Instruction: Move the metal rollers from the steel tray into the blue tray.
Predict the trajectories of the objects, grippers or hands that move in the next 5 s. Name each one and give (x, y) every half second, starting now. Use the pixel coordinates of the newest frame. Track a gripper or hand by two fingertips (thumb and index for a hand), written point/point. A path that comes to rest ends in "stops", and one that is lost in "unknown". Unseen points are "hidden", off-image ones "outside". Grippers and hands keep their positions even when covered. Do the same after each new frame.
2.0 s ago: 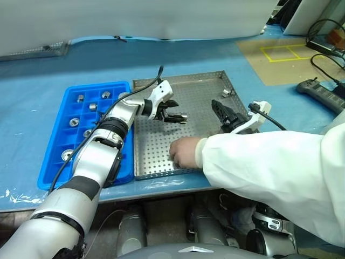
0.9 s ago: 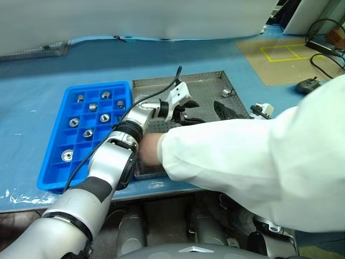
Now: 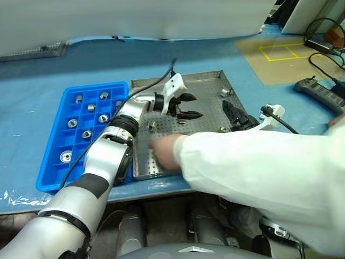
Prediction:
metal roller: (152, 126) (154, 125) (158, 125) (155, 127) (151, 128) (146, 129) (141, 128) (144, 127) hidden hidden (93, 132)
metal roller: (223, 132) (226, 134) (228, 135) (225, 134) (227, 135) (225, 134) (226, 134) (226, 135) (234, 138) (245, 142) (253, 146)
metal roller: (225, 93) (229, 93) (232, 95) (229, 94) (230, 94) (227, 93) (229, 94) (229, 94) (239, 98) (252, 101) (260, 104)
left gripper: (197, 98)/(203, 115) (156, 95)/(162, 110) (154, 112)/(158, 125) (161, 120)/(162, 124) (163, 109)/(166, 122) (160, 121)/(161, 134) (149, 106)/(150, 119) (149, 122)/(148, 133) (132, 124)/(134, 132) (111, 124)/(114, 129) (102, 126)/(108, 131)
right gripper: (223, 102)/(225, 100) (212, 100)/(215, 98) (210, 101)/(212, 99) (211, 102)/(213, 100) (210, 103)/(212, 101) (211, 104)/(213, 103) (210, 104)/(212, 102) (209, 104)/(211, 103) (192, 104)/(194, 102) (170, 103)/(172, 101) (159, 103)/(162, 102)
hand on the right: (155, 154)/(149, 145) outside (323, 209)/(329, 216) outside outside outside outside outside outside outside outside

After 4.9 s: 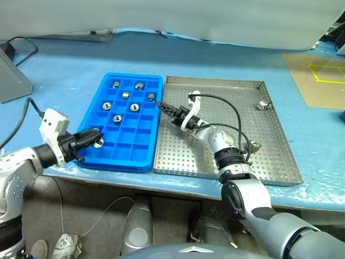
metal roller: (95, 132) (87, 136) (79, 140) hidden hidden (81, 139) hidden hidden hidden (96, 130) (111, 124)
metal roller: hidden hidden (187, 114) (188, 104) (191, 93) (192, 83) (190, 83) (179, 83) (188, 83) (205, 84) hidden
metal roller: (253, 146) hidden hidden hidden hidden hidden (236, 138) (226, 134) (234, 138) (248, 142) hidden
metal roller: (262, 105) (252, 101) (242, 98) (242, 98) (243, 98) (244, 98) (241, 98) (228, 95) hidden hidden (287, 114)
left gripper: (99, 130)/(103, 135) (117, 111)/(124, 116) (136, 92)/(144, 98) (127, 96)/(137, 101) (121, 95)/(131, 99) (120, 81)/(130, 84) (124, 68)/(136, 69) (129, 62)/(140, 64) (126, 69)/(138, 73) (102, 83)/(116, 86) (90, 96)/(106, 97)
right gripper: (156, 104)/(158, 101) (170, 103)/(177, 103) (184, 103)/(196, 104) (185, 105)/(195, 102) (189, 103)/(198, 98) (214, 97)/(226, 92) (275, 114)/(291, 110) (277, 111)/(295, 106) (237, 86)/(251, 83) (221, 80)/(235, 77) (224, 81)/(239, 78)

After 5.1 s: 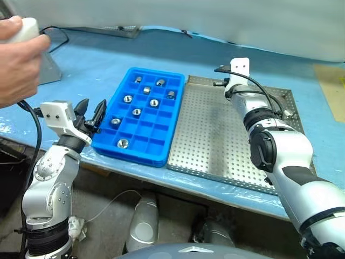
metal roller: (115, 122) (130, 117) (143, 114) hidden hidden hidden (148, 114) (149, 114) (149, 114) (142, 116) (114, 124)
metal roller: hidden hidden hidden hidden hidden hidden hidden hidden hidden (266, 99) (231, 89)
metal roller: (287, 114) (307, 126) (325, 137) (335, 146) (331, 142) (332, 142) (331, 140) (332, 141) (333, 141) (323, 134) (285, 113)
white handheld controller: (19, 39) (98, 42) (150, 58) (189, 83) (205, 88) (226, 85) (233, 92) (238, 91) (242, 90) (237, 87) hidden
left gripper: (88, 99)/(105, 99) (72, 104)/(91, 104) (56, 108)/(75, 108) (68, 83)/(88, 85) (107, 69)/(123, 72) (122, 67)/(138, 72) (136, 60)/(151, 65) (135, 65)/(150, 70) (134, 71)/(149, 74) (139, 76)/(153, 79) (152, 74)/(166, 77)
right gripper: (225, 81)/(240, 79) (239, 82)/(253, 81) (244, 84)/(262, 84) (253, 93)/(271, 94) (259, 93)/(277, 95) (262, 94)/(281, 96) (263, 97)/(282, 98) (264, 97)/(283, 98) (264, 98)/(283, 99) (269, 95)/(288, 96) (268, 81)/(287, 82)
hand on the left: (20, 20)/(47, 38) (105, 25)/(121, 44) (161, 46)/(169, 63) (203, 76)/(205, 91) (222, 82)/(222, 97) (246, 80)/(242, 97) (253, 89)/(248, 106) (259, 88)/(253, 105) (266, 87)/(259, 105) (261, 85)/(255, 104) outside

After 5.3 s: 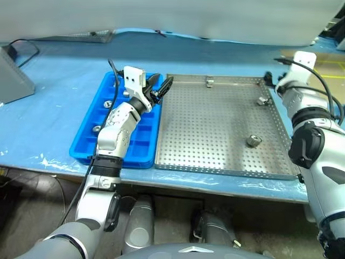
metal roller: (97, 129) (84, 139) (75, 147) (71, 151) (67, 151) (81, 141) hidden hidden hidden hidden hidden
metal roller: (210, 83) (193, 83) (190, 120) (192, 145) (185, 143) (195, 146) (196, 147) (193, 146) (185, 148) (186, 148) (163, 124)
metal roller: (254, 141) (239, 135) (229, 131) (230, 130) (209, 109) (153, 104) (130, 118) (117, 135) (104, 144) stops
metal roller: (262, 101) (243, 96) hidden hidden hidden (249, 97) (245, 97) (241, 96) (230, 94) (230, 95) (234, 96)
left gripper: (160, 73)/(173, 77) (175, 80)/(186, 86) (181, 87)/(190, 94) (179, 91)/(187, 99) (153, 84)/(162, 90) (74, 88)/(89, 89) (91, 91)/(105, 94) (135, 93)/(144, 99) (155, 97)/(163, 105) (153, 99)/(160, 107) (107, 89)/(119, 92)
right gripper: (268, 72)/(287, 73) (252, 103)/(271, 98) (234, 131)/(252, 122) (222, 131)/(236, 123) (198, 110)/(211, 104) (143, 109)/(154, 100) (152, 117)/(162, 106) (178, 125)/(188, 114) (186, 144)/(195, 132) (180, 150)/(187, 137) (153, 128)/(162, 117)
hand on the right: outside (250, 58)/(242, 54) (194, 119)/(185, 118) (200, 131)/(188, 131) outside outside outside outside outside outside outside

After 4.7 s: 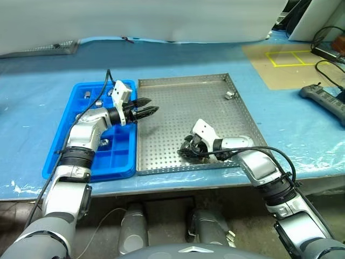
metal roller: hidden (75, 142) (85, 135) (87, 133) hidden (75, 141) (81, 137) (82, 137) (85, 135) (83, 137) (82, 137)
metal roller: (187, 148) (148, 108) (138, 111) (133, 117) (126, 125) (127, 124) hidden hidden hidden hidden hidden
metal roller: (104, 142) (107, 142) (116, 136) (115, 136) (107, 140) hidden hidden hidden hidden (115, 136) (114, 137)
metal roller: (230, 95) (237, 96) (247, 99) (246, 99) (237, 96) (235, 95) hidden hidden hidden hidden (242, 127)
white handheld controller: hidden hidden hidden hidden hidden hidden hidden (3, 93) (13, 107) hidden hidden
left gripper: (151, 100)/(159, 108) (78, 82)/(92, 82) (70, 84)/(85, 83) (93, 83)/(107, 85) (132, 80)/(144, 86) (146, 87)/(158, 94) (148, 92)/(159, 99) (148, 93)/(159, 100) (146, 94)/(157, 101) (143, 93)/(155, 100) (149, 93)/(161, 99)
right gripper: (177, 152)/(184, 139) (136, 111)/(147, 103) (128, 116)/(136, 106) (160, 108)/(168, 101) (239, 79)/(253, 79) (241, 87)/(254, 84) (236, 86)/(247, 79) (234, 89)/(247, 85) (237, 97)/(249, 92) (213, 93)/(227, 91) (204, 99)/(217, 95)
hand on the right: outside outside outside outside outside outside outside (250, 93)/(241, 88) (251, 82)/(243, 79) (237, 81)/(228, 78) (246, 125)/(239, 123)
hand on the left: outside outside outside outside outside outside (0, 76)/(9, 82) (0, 80)/(23, 96) (12, 92)/(41, 108) outside outside

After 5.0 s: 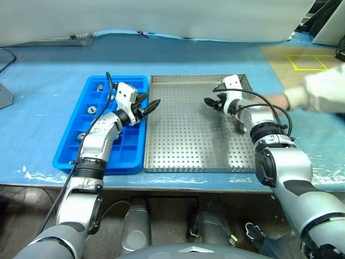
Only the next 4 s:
metal roller: (82, 137) (81, 138) (77, 142) (72, 146) hidden (88, 131) (83, 135) (76, 140) (68, 146)
metal roller: (114, 137) hidden hidden hidden (107, 142) (118, 136) hidden hidden hidden
metal roller: (242, 127) (233, 140) (227, 139) (187, 126) (130, 121) (130, 147) (127, 157) (121, 160) (115, 163)
left gripper: (149, 93)/(161, 99) (154, 94)/(165, 101) (164, 94)/(173, 102) (123, 80)/(137, 84) (44, 63)/(63, 62) (15, 74)/(33, 73) (64, 77)/(81, 76) (109, 88)/(123, 94) (153, 99)/(166, 112)
right gripper: (204, 99)/(217, 95) (199, 115)/(208, 105) (213, 135)/(222, 124) (176, 131)/(189, 122) (121, 125)/(130, 114) (122, 150)/(125, 134) (135, 132)/(145, 118) (161, 124)/(174, 112) (187, 116)/(203, 105)
hand on the right: (246, 125)/(239, 123) (241, 136)/(238, 133) (318, 155)/(312, 146) outside outside outside outside outside outside

